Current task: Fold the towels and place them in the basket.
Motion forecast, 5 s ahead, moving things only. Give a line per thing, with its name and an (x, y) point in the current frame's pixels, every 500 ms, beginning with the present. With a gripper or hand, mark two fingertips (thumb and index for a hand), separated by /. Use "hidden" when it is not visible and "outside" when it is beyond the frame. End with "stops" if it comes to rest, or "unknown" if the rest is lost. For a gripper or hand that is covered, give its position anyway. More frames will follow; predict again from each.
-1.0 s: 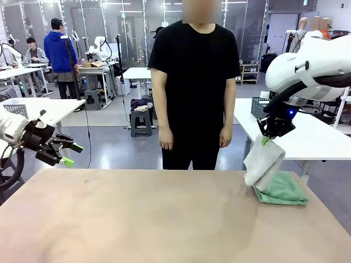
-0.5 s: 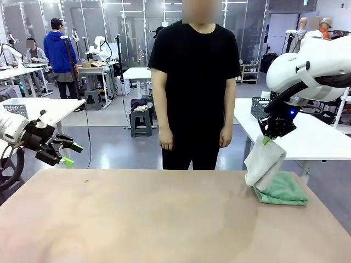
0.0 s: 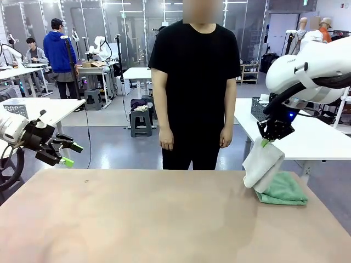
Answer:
white towel: (263, 164) (267, 168) (272, 172) (274, 175) (277, 178) (279, 182) (280, 184) stops
hand on the left: (172, 146)/(171, 151) (172, 146)/(171, 151) (172, 146)/(171, 151) (172, 146)/(171, 150) (172, 146)/(171, 150) (173, 146)/(171, 150) (176, 145)/(175, 149) (184, 145)/(183, 149) (185, 144)/(184, 148) (184, 153)/(182, 157) (169, 161)/(167, 166)
hand on the right: (220, 146)/(223, 148) (220, 146)/(222, 148) (220, 146)/(222, 148) (220, 145)/(222, 148) (220, 145)/(222, 147) (221, 145)/(222, 147) (223, 145)/(225, 147) (228, 145)/(230, 147) (225, 146)/(227, 149) (227, 151)/(228, 154) (256, 153)/(260, 157)
robot's right gripper: (266, 146)/(264, 146) (271, 149)/(270, 149) (278, 154)/(276, 153) (285, 163)/(283, 163) (290, 170)/(285, 168) (300, 166)/(287, 161) (321, 146)/(300, 142) (335, 116)/(308, 112) (342, 112)/(313, 107) stops

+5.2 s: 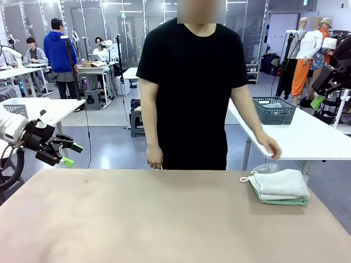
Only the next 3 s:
white towel: (280, 184) (280, 182) (277, 182) (273, 147) (269, 111) (270, 105) (273, 106)
green towel: (280, 190) (280, 190) (280, 190) (274, 154) (269, 117) hidden hidden
hand on the left: (162, 164)/(160, 169) (160, 164)/(157, 169) (159, 164)/(156, 169) (181, 163)/(183, 166) (203, 162)/(211, 163) (213, 158)/(221, 160) (220, 154)/(227, 156)
hand on the right: (270, 153)/(276, 158) (289, 173)/(302, 177) (282, 180)/(299, 182) (269, 144)/(284, 143) (255, 107)/(270, 104) (257, 99)/(268, 96) (263, 97)/(270, 96)

